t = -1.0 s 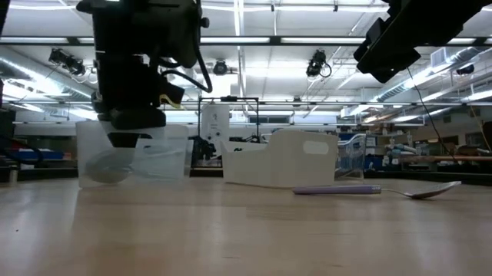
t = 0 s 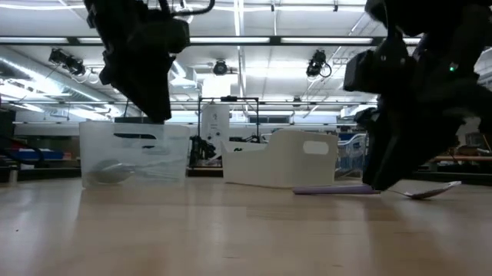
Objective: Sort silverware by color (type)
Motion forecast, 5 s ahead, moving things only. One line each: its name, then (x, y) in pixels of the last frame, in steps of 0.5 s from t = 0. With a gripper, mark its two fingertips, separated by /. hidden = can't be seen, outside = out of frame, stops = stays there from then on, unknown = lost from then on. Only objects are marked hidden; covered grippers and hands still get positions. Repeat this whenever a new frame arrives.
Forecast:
purple-handled spoon: (377, 190) (370, 190) (364, 190) (361, 188) (370, 179) (388, 171) (377, 112) (337, 89) (297, 65) hidden hidden
robot's left gripper: (158, 122)/(167, 121) (183, 98)/(191, 89) (220, 51)/(227, 33) (224, 53)/(232, 44) (226, 72)/(234, 66) (227, 76)/(234, 72) (228, 76)/(235, 70) (230, 70)/(238, 62) (239, 66)/(247, 52) (233, 61)/(240, 44) (225, 63)/(233, 51)
robot's right gripper: (378, 183)/(368, 179) (377, 199)/(366, 193) (369, 200)/(366, 199) (364, 190)/(361, 190) (373, 178)/(370, 179) (392, 171)/(389, 173) (379, 115)/(376, 118) (334, 82)/(334, 85) (297, 67)/(297, 68) (282, 106)/(283, 107) (285, 151)/(286, 152)

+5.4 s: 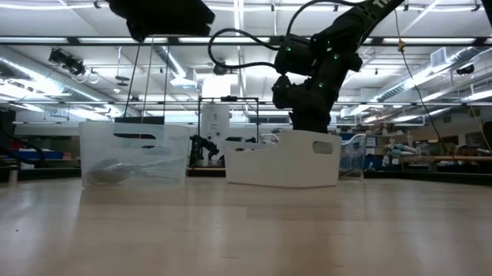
robot's left gripper: (210, 36)/(214, 25) outside (199, 16)/(199, 7) (173, 56)/(170, 52) (139, 47)/(134, 38) (114, 48)/(102, 38) (103, 43)/(92, 33) stops
robot's right gripper: (292, 155)/(293, 157) (297, 105)/(300, 113) (321, 57)/(319, 72) (341, 49)/(337, 62) (368, 46)/(364, 53) (378, 41)/(374, 48) (373, 93)/(372, 98) stops

